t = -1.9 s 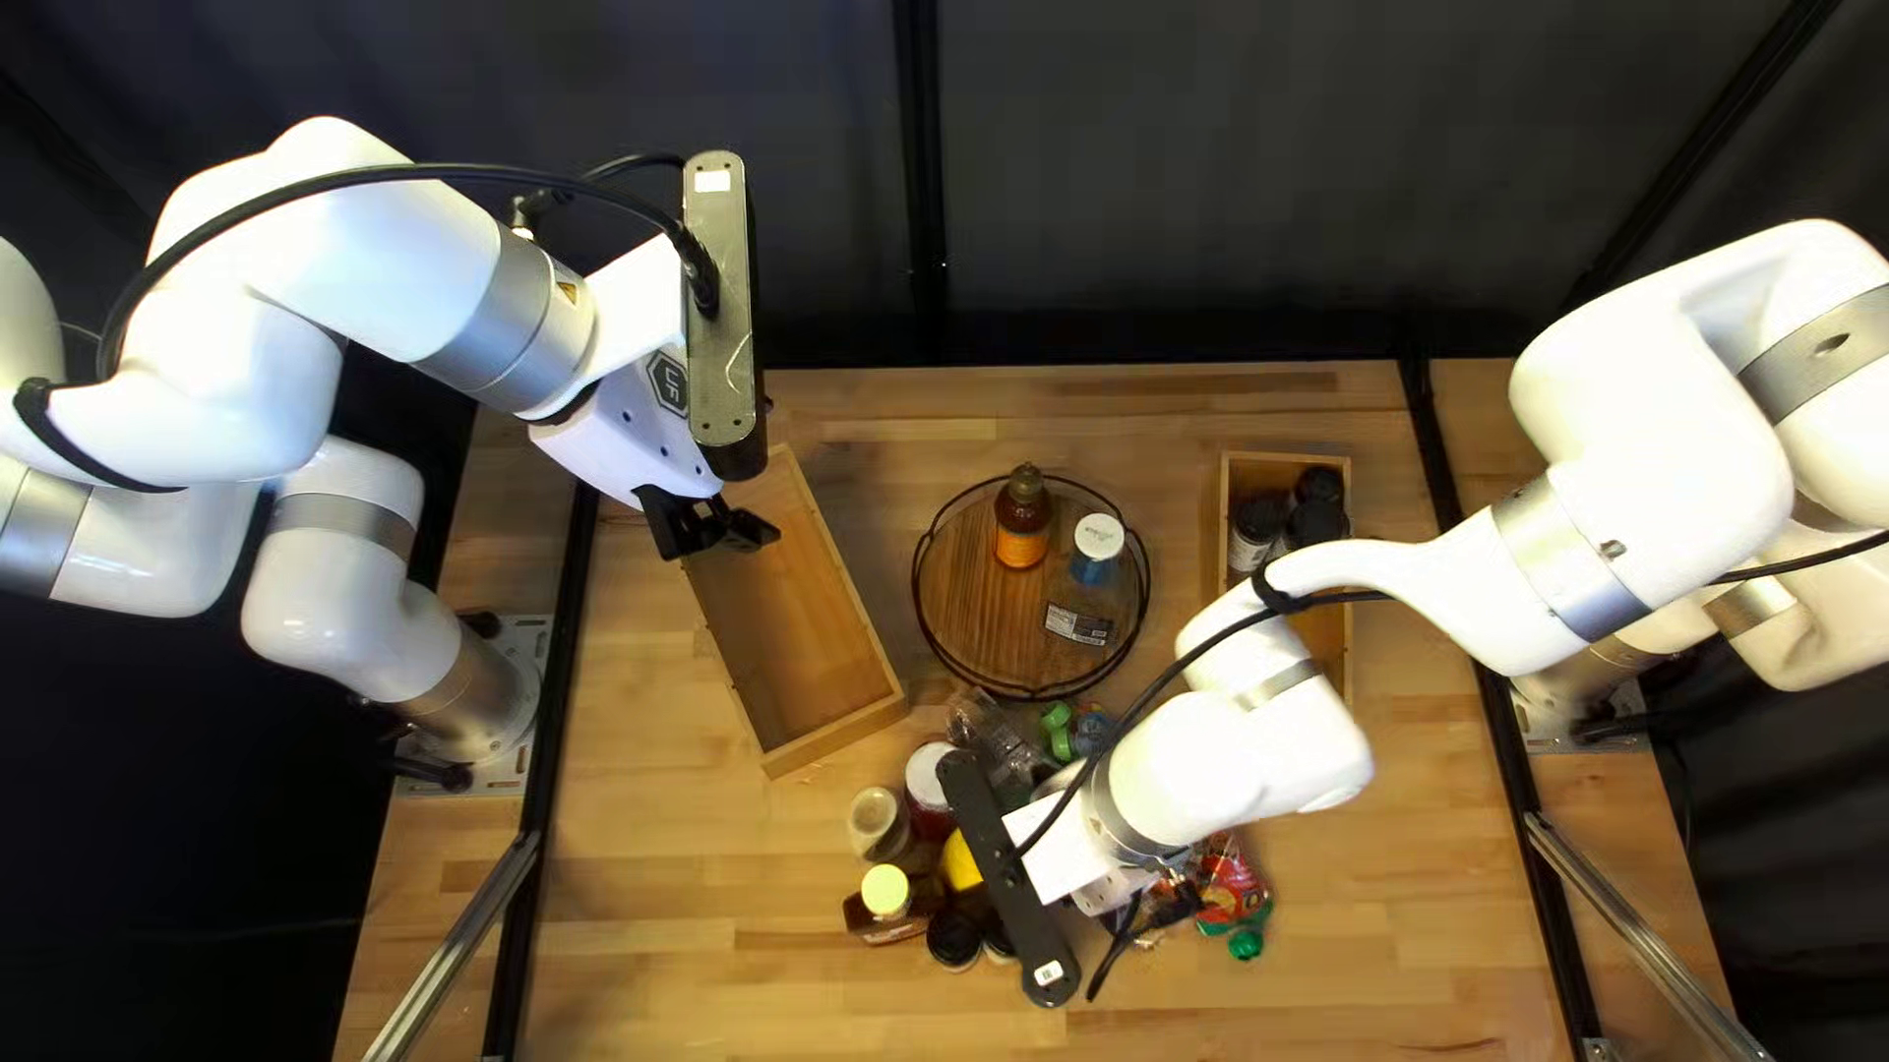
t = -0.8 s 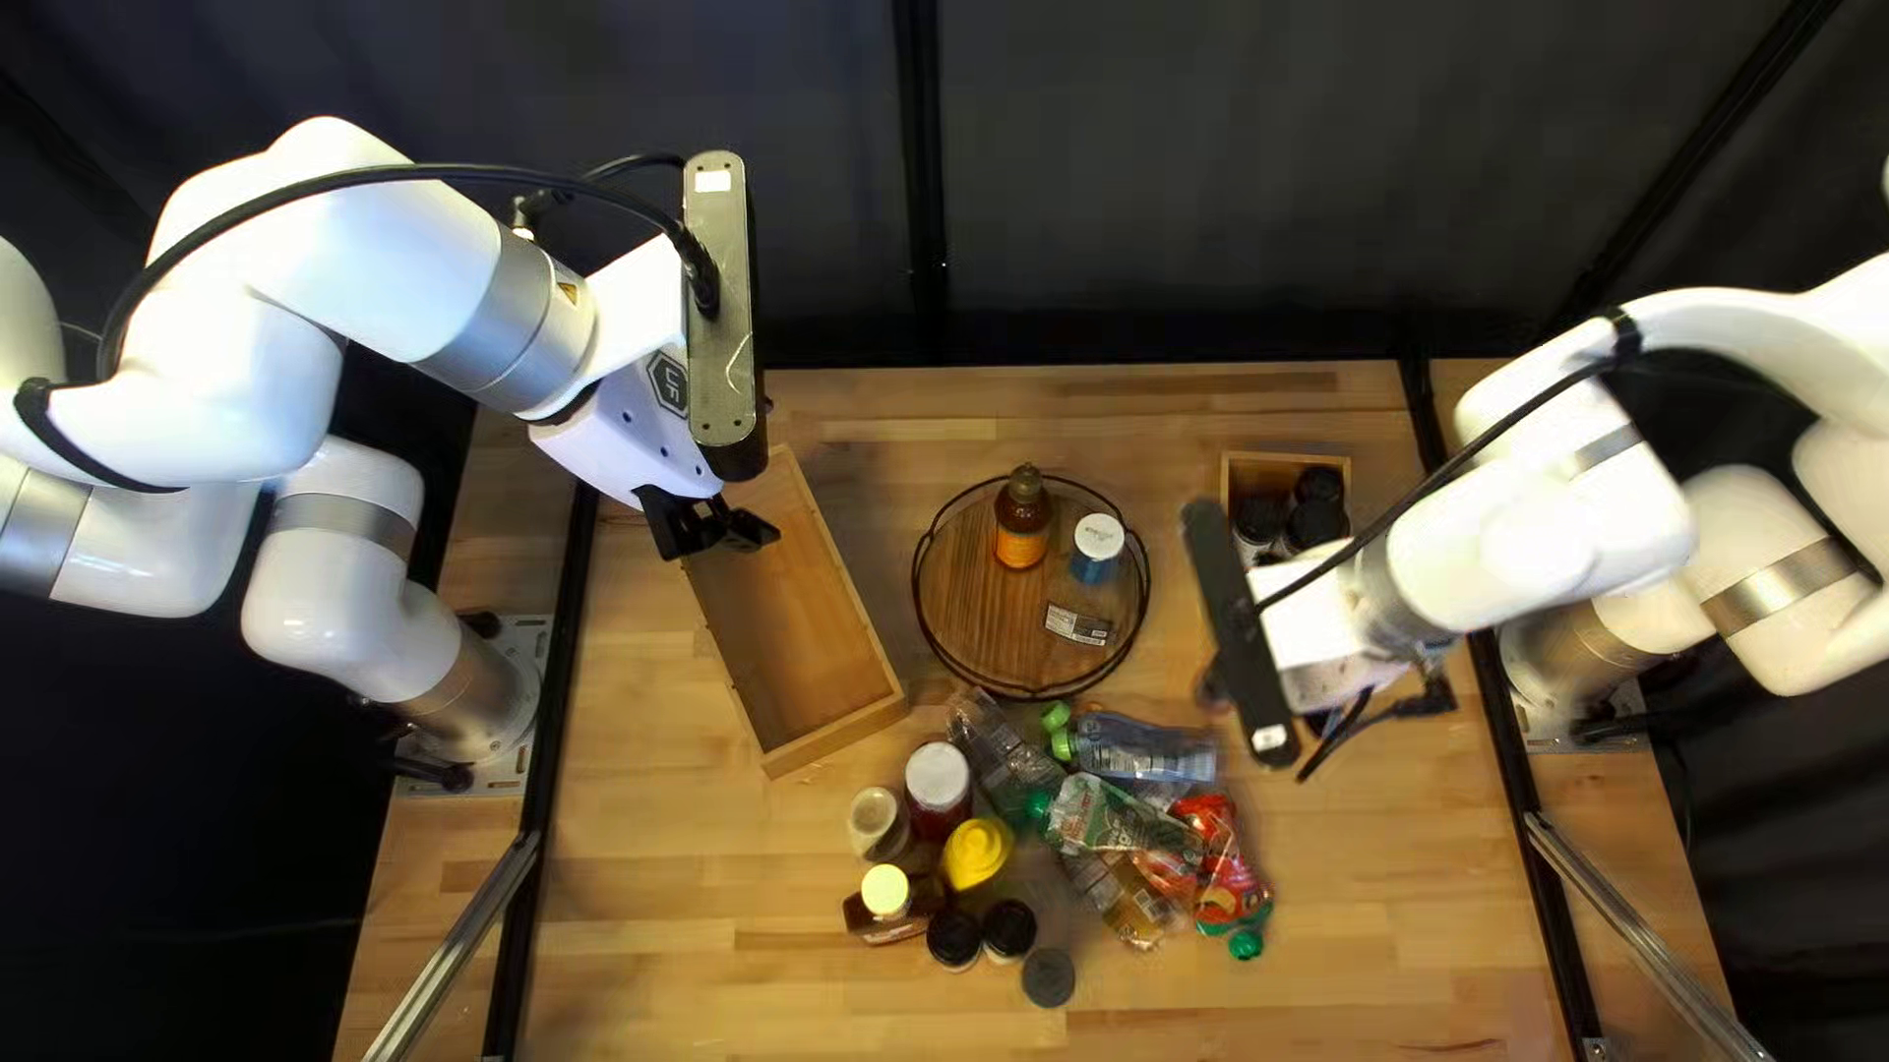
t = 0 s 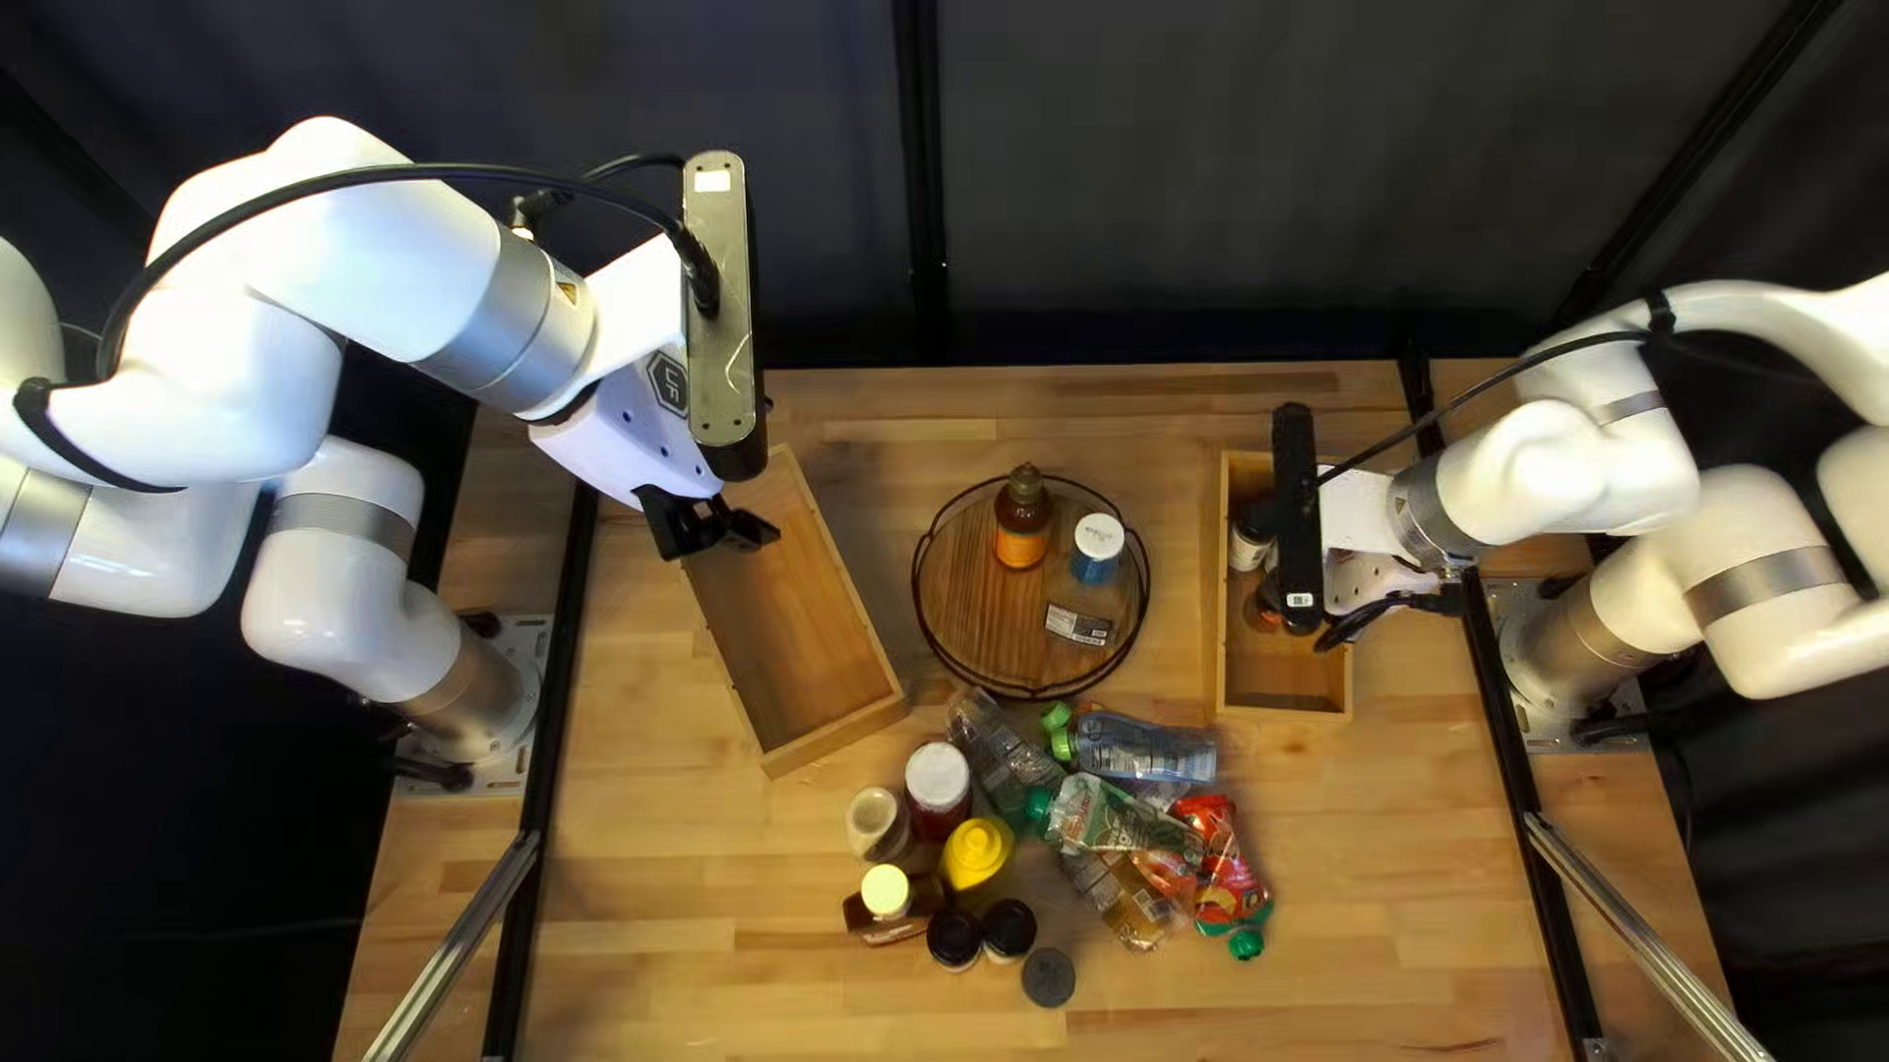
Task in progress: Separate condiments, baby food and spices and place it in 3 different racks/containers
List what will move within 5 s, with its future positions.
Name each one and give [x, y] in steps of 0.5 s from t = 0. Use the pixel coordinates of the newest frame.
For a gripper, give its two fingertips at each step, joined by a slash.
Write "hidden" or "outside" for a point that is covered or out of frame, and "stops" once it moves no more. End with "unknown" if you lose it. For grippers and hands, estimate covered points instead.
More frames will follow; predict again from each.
robot's right gripper: [1293, 576]/[1293, 572] [1289, 589]/[1288, 577] [1280, 625]/[1275, 559] [1284, 651]/[1276, 554] [1224, 813]/[1198, 701] [1153, 881]/[1144, 768] [1103, 851]/[1091, 735] [1023, 888]/[1003, 771] [994, 912]/[998, 794] [968, 864]/[986, 796] [979, 831]/[980, 828]

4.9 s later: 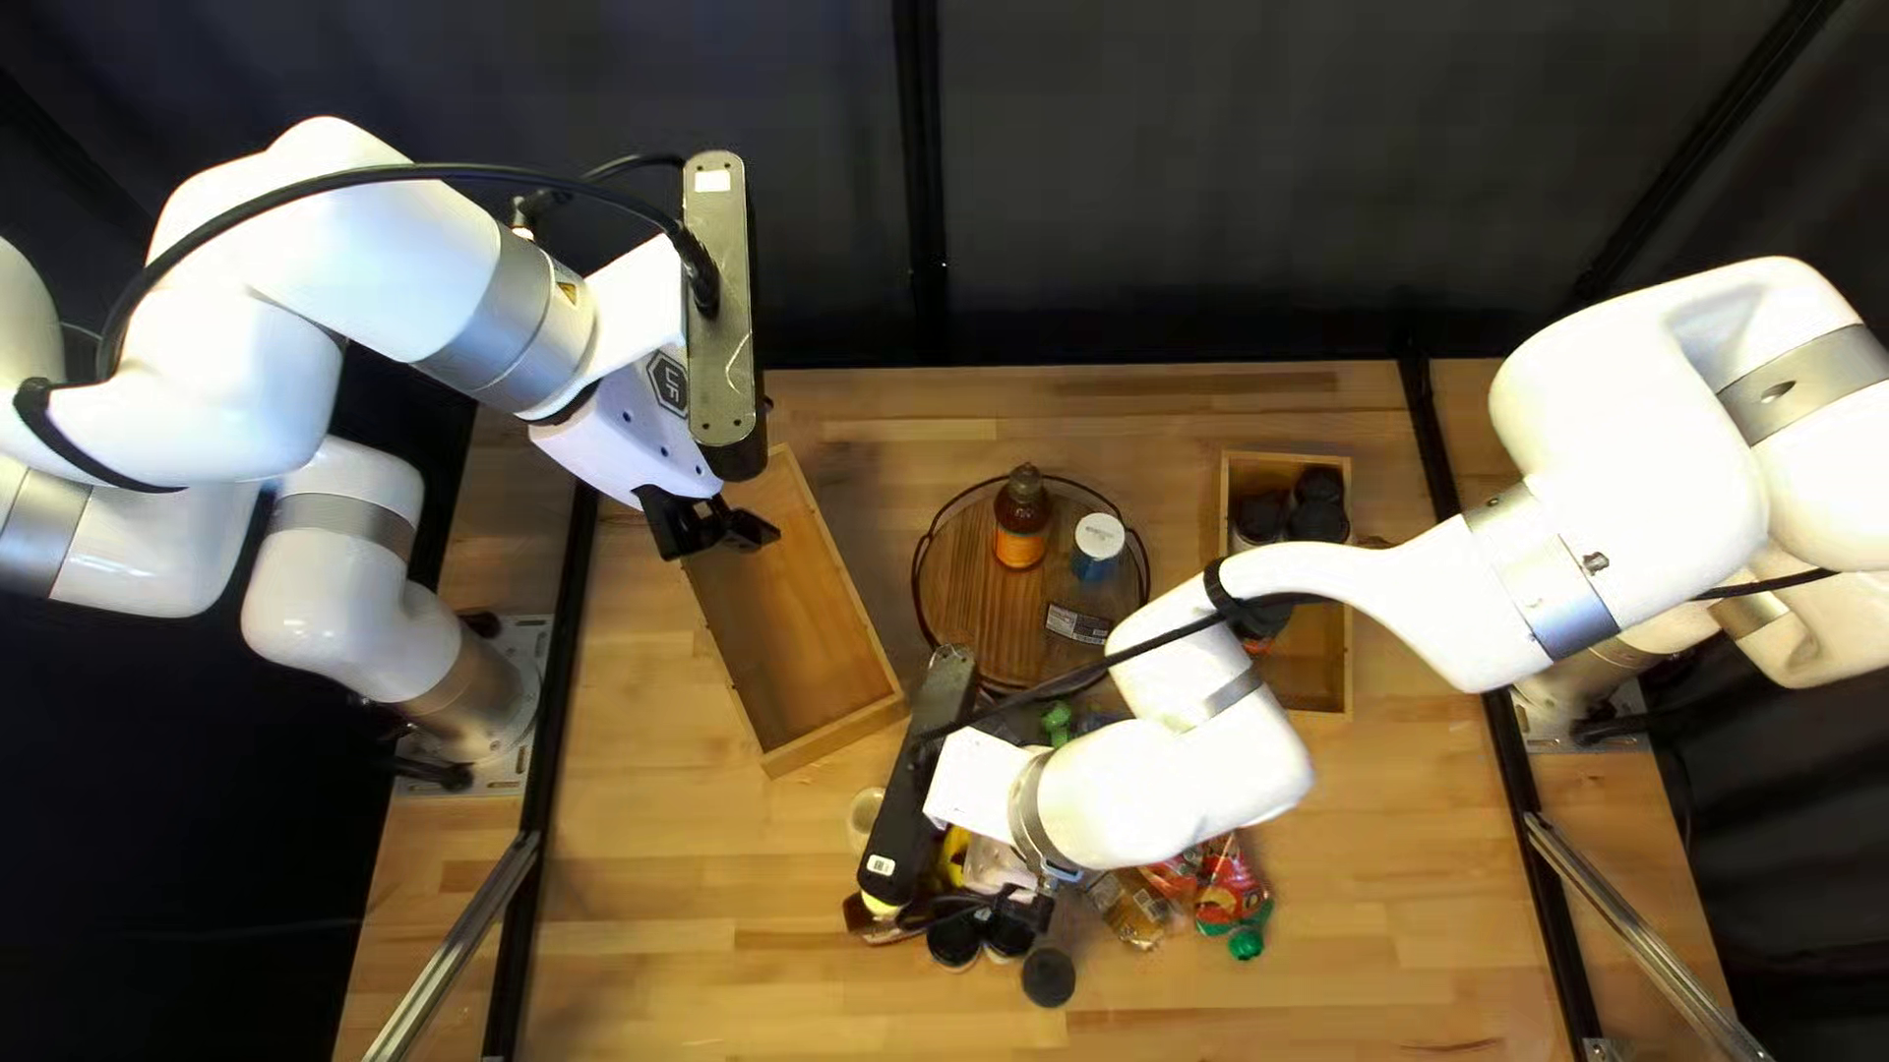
yellow mustard bottle: [977, 858] [983, 846] [983, 841] [980, 847] [978, 853] [981, 818] [990, 745] [998, 672] [994, 603] [988, 587] [982, 590]
robot's right gripper: [978, 832]/[979, 828] [1002, 814]/[1002, 812] [1004, 810]/[1004, 807] [1002, 870]/[1033, 760] [978, 885]/[1009, 777] [978, 838]/[978, 835] [1011, 789]/[1012, 789] [1012, 625]/[1012, 624] [998, 550]/[998, 549] [989, 534]/[989, 533] [981, 549]/[981, 547]

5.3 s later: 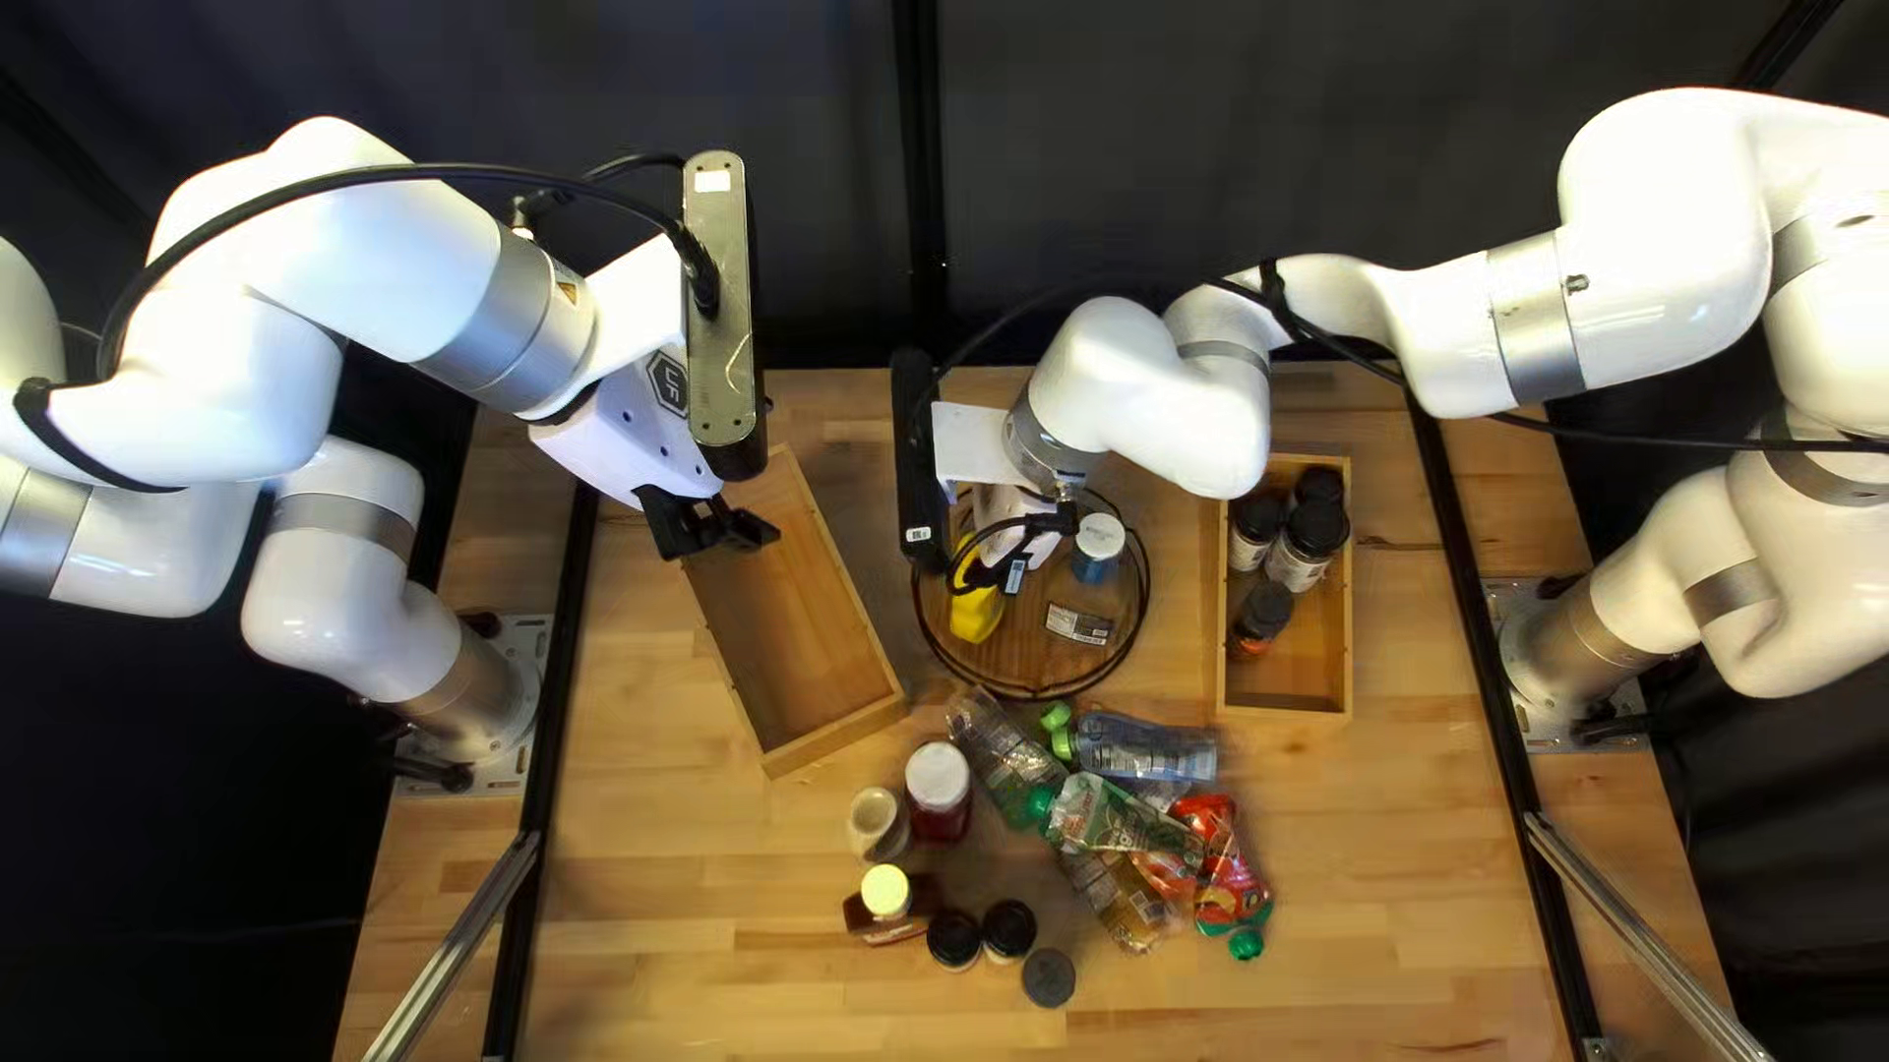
spice jar with grey lid: [1048, 974] [1048, 974] [1048, 974] [1048, 974] [1048, 974] hidden hidden hidden hidden hidden [1305, 649]
robot's right gripper: [979, 553]/[979, 549] [984, 588]/[977, 529] [991, 606]/[978, 510] [1002, 720]/[995, 606] [1053, 946]/[1056, 816] [1042, 1048]/[1052, 917] [1030, 1039]/[1049, 919] [1047, 971]/[1048, 968] [1114, 951]/[1114, 949] [1255, 768]/[1255, 766] [1325, 651]/[1325, 650]

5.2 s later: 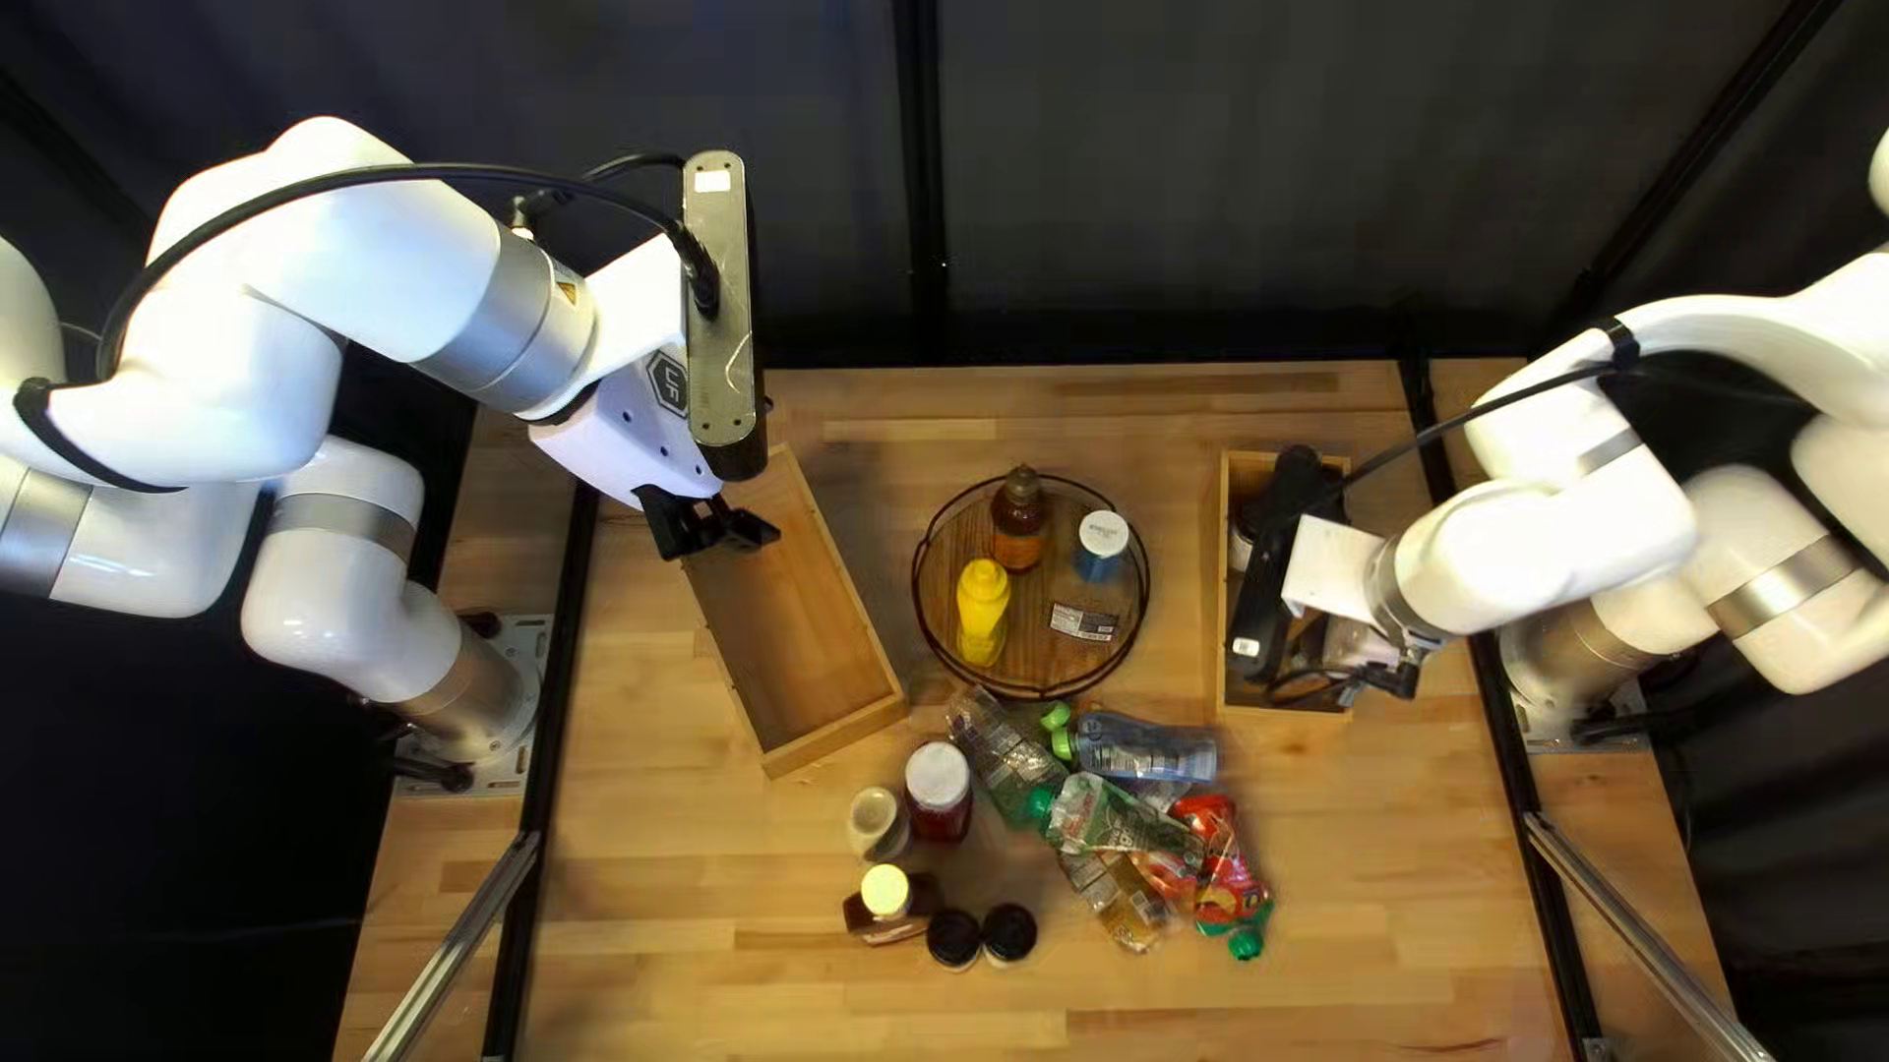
spice jar with grey lid: [1305, 649] [1300, 608] [1294, 594] hidden hidden [1302, 587] stops
robot's right gripper: [1327, 630]/[1327, 629] [1331, 588]/[1331, 587] [1303, 585]/[1312, 559] [1298, 618]/[1330, 532] [1288, 687]/[1314, 589] [1189, 877]/[1196, 760] [1110, 966]/[1106, 844] [1059, 985]/[1051, 867] [1017, 936]/[1016, 921] [1026, 926]/[1026, 926] [1102, 874]/[1102, 874]

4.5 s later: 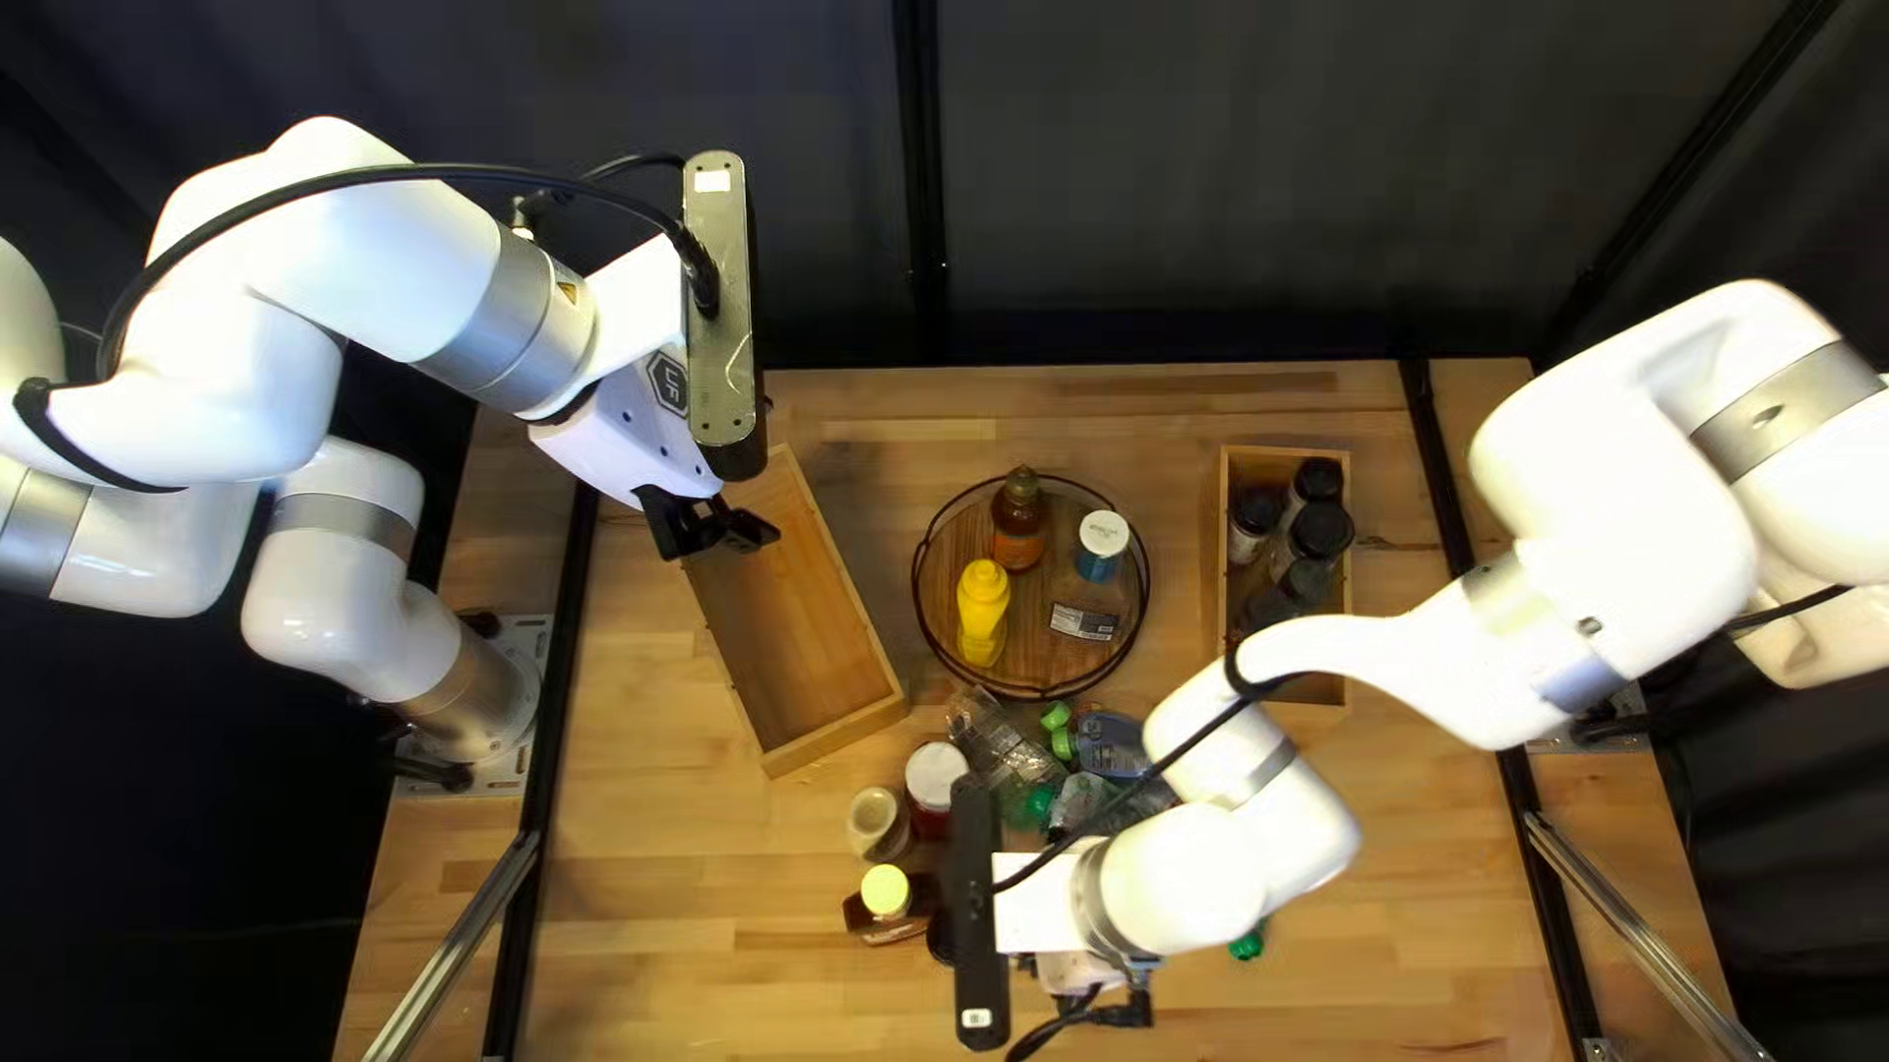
white-label spice jar with black lid: hidden hidden hidden [1306, 683] [1321, 653] [1304, 646] stops
robot's right gripper: [1033, 925]/[1033, 925] [1118, 861]/[1118, 861] [1266, 739]/[1266, 739] [1329, 655]/[1329, 655] [1341, 631]/[1341, 631] [1316, 628]/[1317, 625] [1305, 678]/[1336, 592] [1244, 761]/[1262, 654] [1146, 890]/[1168, 773] [1039, 974]/[1087, 867] [972, 987]/[1020, 882]

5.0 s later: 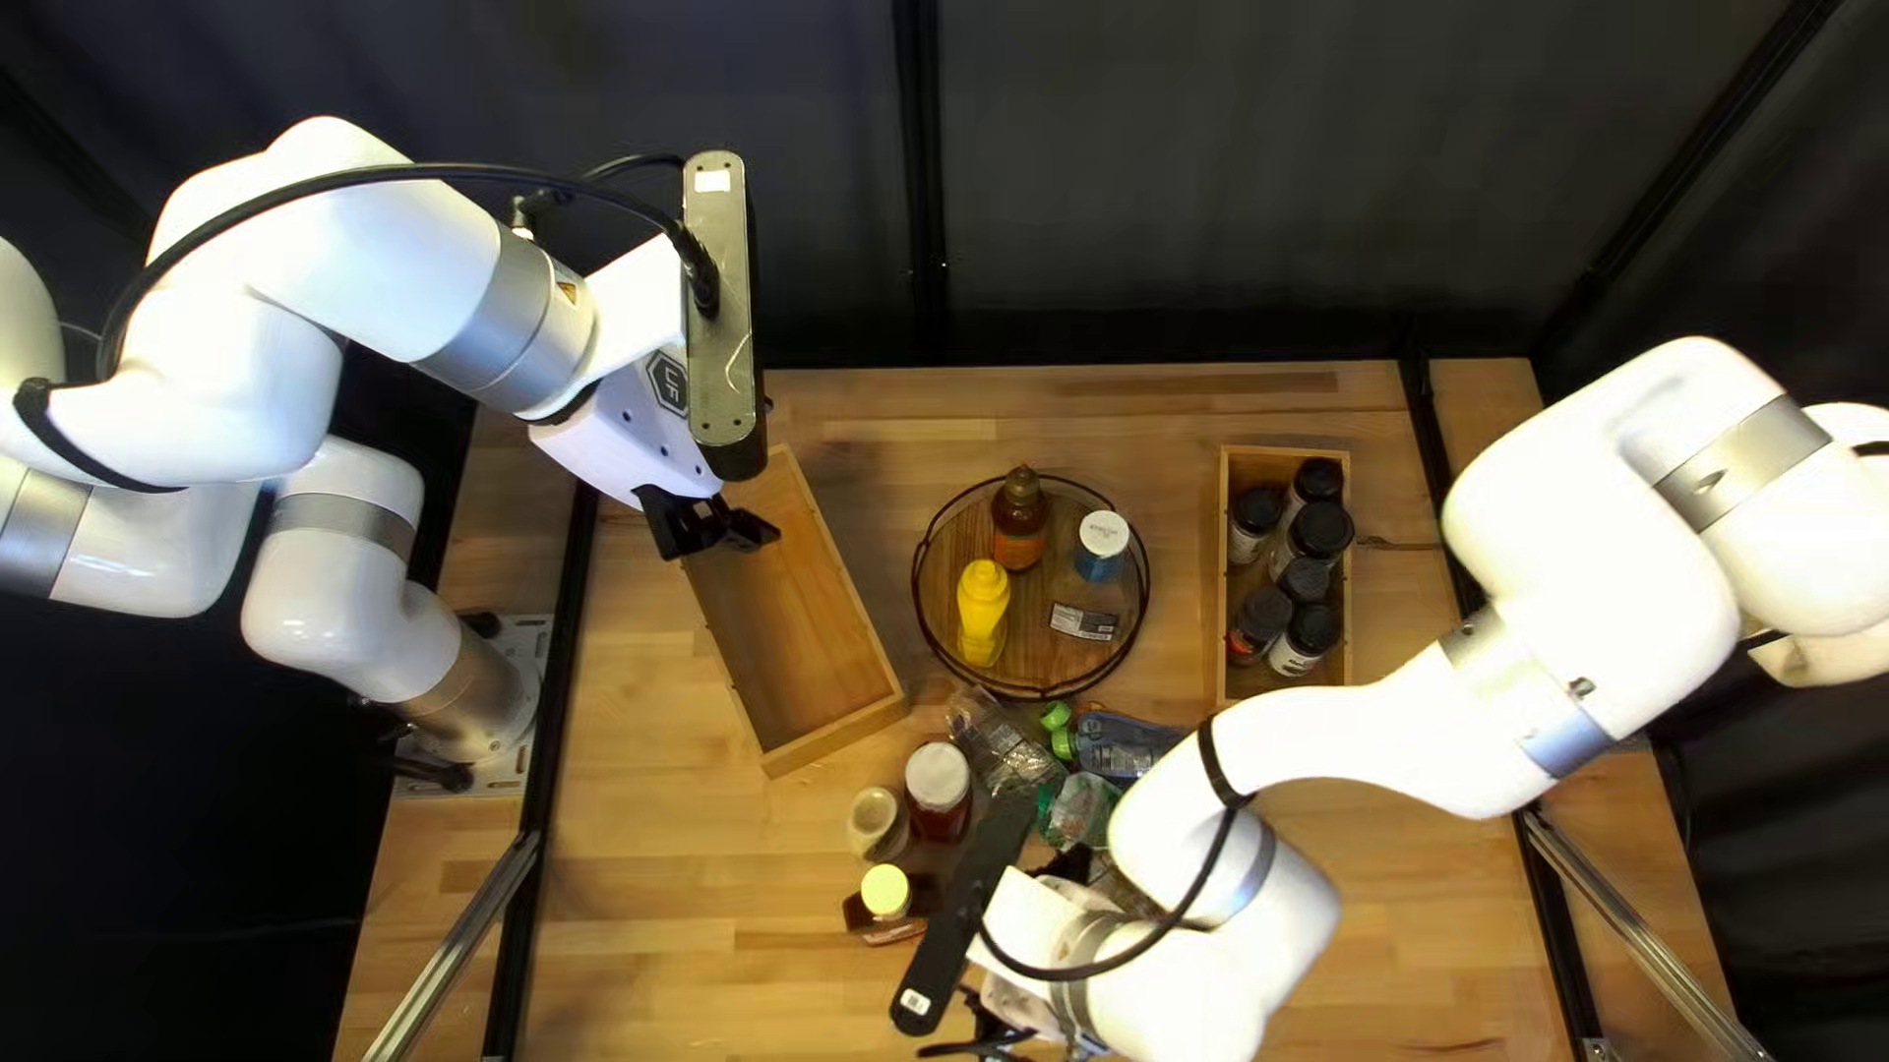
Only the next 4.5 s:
dark spice jar with black lid: hidden hidden hidden hidden [1240, 749] [1249, 715] [1262, 667] stops
robot's right gripper: [974, 987]/[1021, 882] [941, 983]/[986, 881] [960, 931]/[961, 929] [1051, 898]/[1051, 896] [1210, 760]/[1210, 759] [1272, 653]/[1273, 652] [1272, 636]/[1274, 633] [1250, 680]/[1298, 616] [1251, 685]/[1307, 606] [1257, 663]/[1283, 558]

